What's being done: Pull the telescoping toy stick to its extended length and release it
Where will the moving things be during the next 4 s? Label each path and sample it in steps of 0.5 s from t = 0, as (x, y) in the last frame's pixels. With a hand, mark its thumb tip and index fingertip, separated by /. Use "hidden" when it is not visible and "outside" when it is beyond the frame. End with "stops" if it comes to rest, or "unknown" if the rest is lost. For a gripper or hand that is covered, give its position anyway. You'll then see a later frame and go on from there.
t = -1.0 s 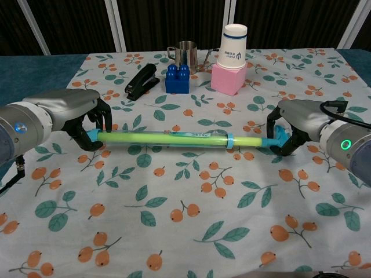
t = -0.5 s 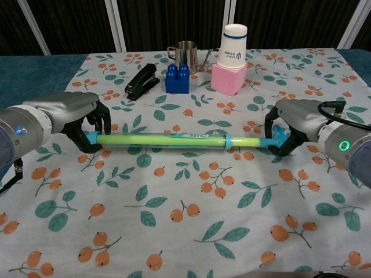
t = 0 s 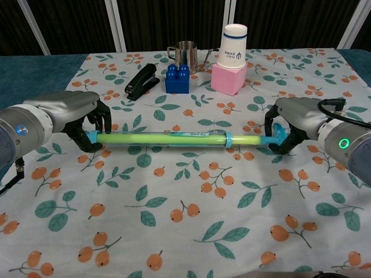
blue and green telescoping toy stick: (182, 139) (181, 139) (185, 129) (187, 123) (189, 120) (195, 127) (202, 138) stops
left robot hand: (100, 146)/(108, 133) (99, 145)/(107, 132) (84, 139)/(90, 126) (56, 133)/(63, 121) (44, 131)/(51, 119) (40, 136)/(53, 110) (24, 143)/(47, 88) (4, 140)/(27, 75) outside
right robot hand: (270, 146)/(268, 136) (269, 146)/(268, 136) (291, 133)/(290, 123) (320, 126)/(319, 116) (337, 124)/(335, 114) (346, 128)/(339, 103) (360, 131)/(344, 81) (370, 122)/(355, 71) outside

